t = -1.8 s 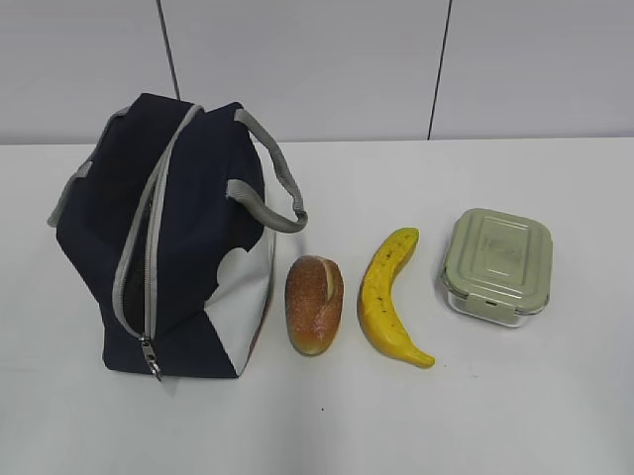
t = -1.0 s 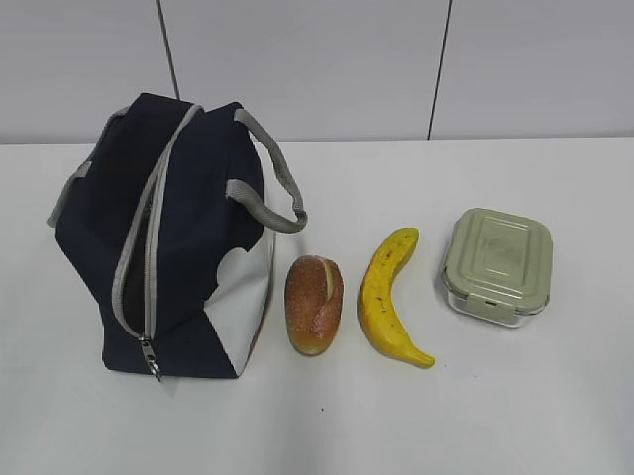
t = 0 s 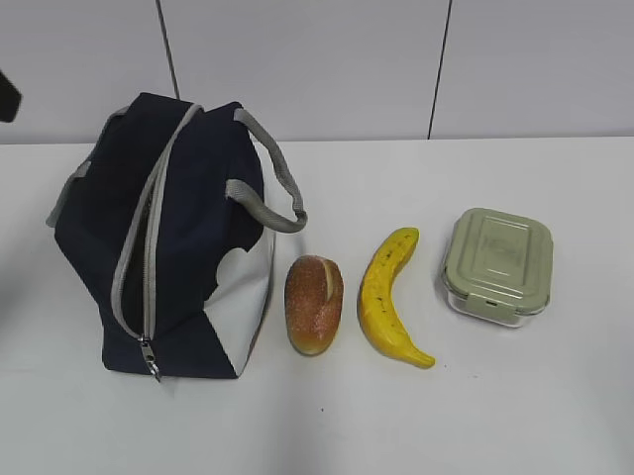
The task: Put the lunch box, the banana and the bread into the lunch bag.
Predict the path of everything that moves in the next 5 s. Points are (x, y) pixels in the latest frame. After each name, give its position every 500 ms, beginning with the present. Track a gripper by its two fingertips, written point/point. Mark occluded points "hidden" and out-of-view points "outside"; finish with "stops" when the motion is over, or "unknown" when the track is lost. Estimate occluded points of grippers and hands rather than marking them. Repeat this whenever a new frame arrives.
robot's left gripper: outside/(3, 109) (67, 133)/(114, 128) (106, 158)/(126, 155) (130, 154)/(130, 154) (132, 157)/(132, 157) (130, 163)/(130, 163) stops
robot's right gripper: outside outside outside outside outside outside (516, 265)/(569, 282) (557, 243)/(601, 271) (532, 281)/(572, 308) (529, 271)/(570, 298) (505, 265)/(541, 293)

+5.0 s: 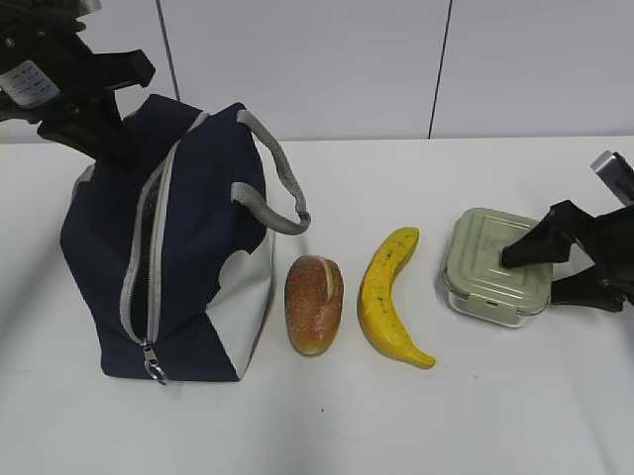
navy lunch bag with grey zipper: (173, 242) (174, 242) (186, 239) (198, 236) (203, 233) (205, 234) (209, 236) stops
lunch box with green lid: (497, 266) (495, 262) (480, 213) (465, 163) (354, 103) (274, 118) (254, 161) (233, 204) (211, 234) (208, 233) (207, 243)
brown bread roll: (314, 305) (314, 305) (314, 305) (314, 305) (315, 305) (317, 305) (322, 304) stops
robot's left gripper: (129, 163)/(129, 163) (129, 164)/(129, 164) (129, 164)/(129, 164) (161, 151)/(161, 151) (178, 139)/(178, 139) stops
robot's right gripper: (505, 265)/(541, 293) (496, 265)/(527, 294) (496, 266)/(514, 285) (483, 197)/(494, 220) (380, 84)/(390, 116) (299, 108)/(314, 140) (302, 186)/(321, 211) (252, 195)/(275, 217) (231, 230)/(254, 250) stops

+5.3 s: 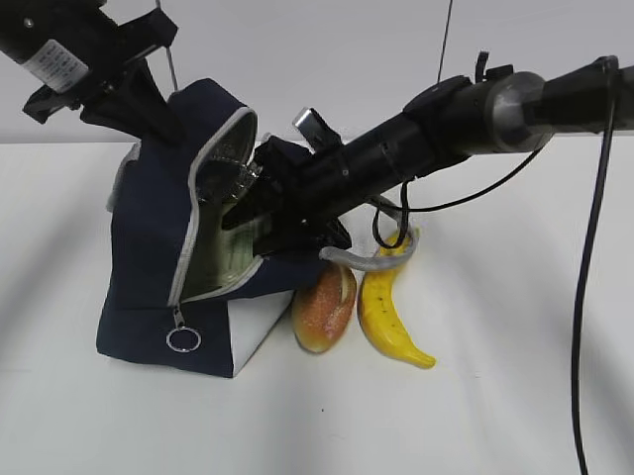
lunch box with green lid: (207, 248) (202, 257) (199, 258) stops
yellow banana: (387, 299) (387, 299) (387, 299) (387, 299) (387, 299) (388, 299) (391, 302) (426, 248) (385, 218) (277, 220) (222, 215)
robot's left gripper: (177, 140)/(177, 140) (169, 149)/(169, 149) (168, 150)/(168, 150) stops
robot's right gripper: (229, 224)/(254, 247) (267, 164)/(300, 180) (375, 231)/(415, 234) (367, 289)/(414, 293) (349, 284)/(391, 288) (353, 285)/(393, 288) (358, 296)/(389, 298) (398, 280)/(425, 277) (310, 146)/(338, 153) (213, 152)/(237, 176) (205, 186)/(228, 208)

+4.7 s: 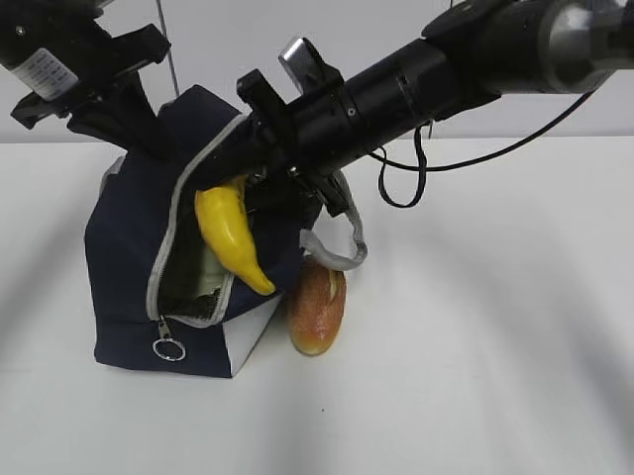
yellow banana: (230, 221) (216, 210) (204, 211) (194, 220) (190, 219) (189, 220) (189, 220) (188, 220) stops
brown bread roll: (316, 305) (316, 305) (317, 305) (317, 305) (316, 305) (316, 305) (316, 305) (315, 309) (335, 314) (341, 300) (261, 192)
robot's right gripper: (209, 180)/(232, 203) (193, 158)/(214, 182) (182, 164)/(208, 193) (179, 170)/(215, 202) (276, 176)/(319, 188) (351, 300)/(395, 306) (301, 301)/(354, 314) (290, 296)/(333, 307) (315, 309)/(350, 313) (342, 317)/(376, 319) (241, 149)/(272, 178)

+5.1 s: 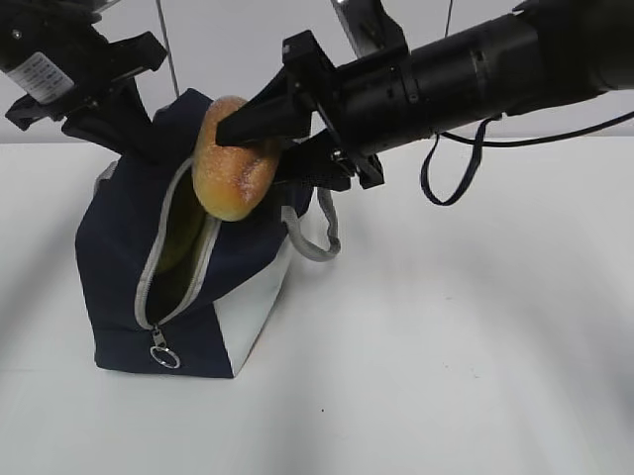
navy lunch bag with grey zipper: (190, 238) (191, 239) (192, 240) (192, 239) (191, 238) (190, 238) (232, 238) (335, 215) (343, 223) (350, 225) (353, 224)
brown bread roll: (236, 158) (227, 195) (218, 232) (215, 231) (212, 231) (216, 229) (256, 231) (340, 208) hidden hidden hidden
robot's left gripper: (159, 159)/(159, 159) (159, 159)/(159, 159) (159, 159)/(159, 159) (159, 159)/(159, 159) (159, 159)/(159, 159) (159, 159)/(159, 159) (222, 158)/(222, 158) (303, 152)/(303, 152) (297, 152)/(320, 144) (274, 82)/(317, 73) (233, 150)/(271, 152)
robot's right gripper: (229, 140)/(259, 171) (216, 152)/(243, 181) (208, 158)/(247, 198) (251, 134)/(281, 172) (302, 168)/(336, 189) (279, 215)/(288, 219) (312, 196)/(313, 196) (383, 154)/(384, 154) (372, 166)/(395, 167) (380, 107)/(416, 110) (404, 237)/(432, 222)

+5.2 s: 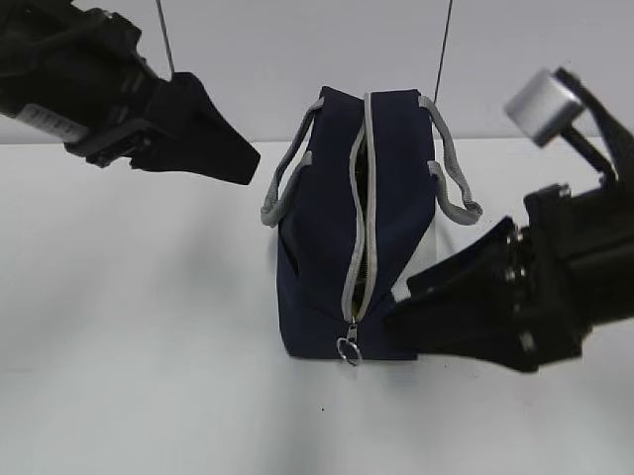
navy lunch bag with grey zipper: (353, 224) (353, 224) (353, 224) (353, 224) (353, 223) (353, 223) (353, 223) (354, 222) (355, 219) (353, 212) (353, 203)
robot's left gripper: (212, 162)/(250, 169) (202, 157)/(237, 165) (201, 157)/(236, 166) (201, 158)/(235, 167) (201, 158)/(234, 167) (201, 158)/(234, 167) (201, 160)/(233, 169) (201, 164)/(232, 173) (198, 167)/(229, 178) (194, 168)/(225, 181) (194, 181)/(225, 194)
robot's right gripper: (395, 325)/(413, 292) (389, 376)/(405, 339) (374, 394)/(386, 352) (355, 389)/(367, 354) (347, 381)/(355, 355) (344, 362)/(348, 353) (356, 367)/(356, 367) (379, 352)/(379, 352) (378, 264)/(378, 264) (367, 175)/(367, 175) (367, 115)/(367, 115)

